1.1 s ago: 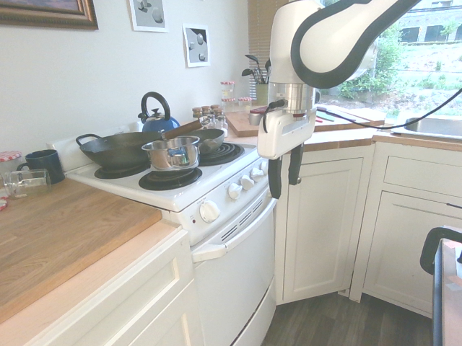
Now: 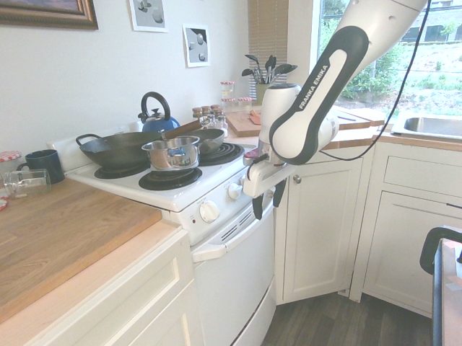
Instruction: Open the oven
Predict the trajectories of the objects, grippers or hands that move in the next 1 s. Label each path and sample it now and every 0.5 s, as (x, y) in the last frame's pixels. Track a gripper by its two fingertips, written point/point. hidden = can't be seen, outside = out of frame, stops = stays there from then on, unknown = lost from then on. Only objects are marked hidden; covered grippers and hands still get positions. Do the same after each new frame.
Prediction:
white robot gripper with black fingers: (259, 220)/(276, 207) (243, 225)/(258, 212) (239, 237)/(253, 224)

